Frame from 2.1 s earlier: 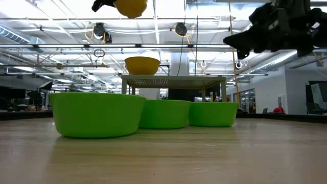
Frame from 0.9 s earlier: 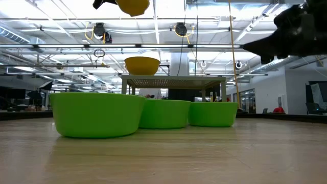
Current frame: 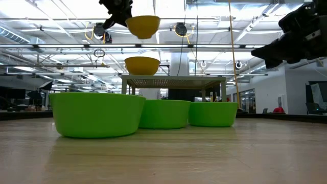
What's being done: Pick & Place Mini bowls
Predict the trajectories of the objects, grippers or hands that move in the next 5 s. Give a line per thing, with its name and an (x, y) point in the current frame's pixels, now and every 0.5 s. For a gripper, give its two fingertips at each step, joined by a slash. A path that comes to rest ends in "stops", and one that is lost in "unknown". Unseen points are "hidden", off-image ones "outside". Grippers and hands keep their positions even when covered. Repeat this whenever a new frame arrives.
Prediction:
yellow mini bowl: (143, 27) (139, 28) (140, 34) (142, 40) (143, 46) (142, 49) (141, 54) (140, 62) stops
robot's left gripper: (136, 30)/(136, 30) (132, 33)/(132, 33) (135, 30)/(135, 30) (136, 47)/(136, 47) (136, 50)/(136, 50) (136, 54)/(136, 54) (134, 56)/(135, 56) (133, 63)/(133, 63) (133, 64)/(133, 64) (133, 64)/(134, 64) (132, 65)/(136, 62)

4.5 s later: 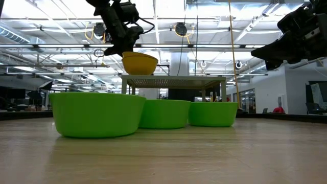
robot's left gripper: (133, 64)/(134, 64) (132, 65)/(136, 62) (139, 51)/(143, 47) (136, 54)/(137, 53) (130, 67)/(130, 67) (139, 56)/(139, 56) (147, 52)/(147, 52) (147, 52)/(147, 52) (147, 55)/(147, 55) (144, 55)/(144, 55) (141, 69)/(141, 69)

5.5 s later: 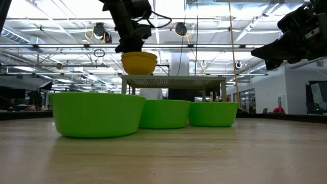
robot's left gripper: (140, 66)/(141, 66) (137, 46)/(137, 45) (115, 44)/(115, 43) (103, 41)/(104, 41) (79, 78)/(79, 78) (81, 93)/(82, 93) (82, 95)/(87, 93) (72, 109)/(77, 107) (64, 111)/(68, 110) (51, 110)/(55, 111) (63, 109)/(65, 110)

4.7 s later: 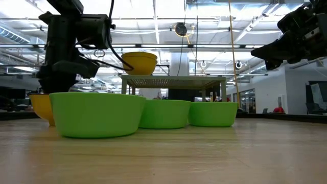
yellow mini bowl: (57, 109) (59, 109) (62, 109) stops
robot's left gripper: (54, 110)/(56, 111) (73, 109)/(75, 110) (76, 110)/(78, 109) (70, 106)/(72, 104) (71, 105)/(71, 103) (73, 105)/(75, 104) (72, 105)/(73, 104) stops

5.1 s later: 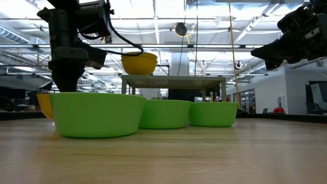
robot's left gripper: (71, 105)/(72, 105) (71, 105)/(72, 104) (74, 104)/(75, 104) (73, 108)/(74, 108) (73, 108)/(74, 108) (70, 108)/(71, 108) (70, 108)/(71, 107) (69, 108)/(71, 108) (66, 109)/(68, 108) stops

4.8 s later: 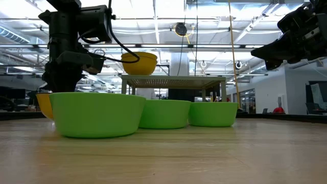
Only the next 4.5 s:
yellow mini bowl: (64, 109) (64, 109) (64, 109) (64, 109) (64, 109) (64, 109) (65, 109) (75, 93) (99, 56) (122, 18)
robot's left gripper: (65, 109)/(67, 108) (65, 109)/(67, 108) (65, 109)/(67, 108) (66, 108)/(68, 108) (65, 109)/(67, 108) (65, 109)/(67, 108) (65, 109)/(67, 108) (72, 96)/(72, 96) (92, 33)/(92, 33) (118, 1)/(119, 0)

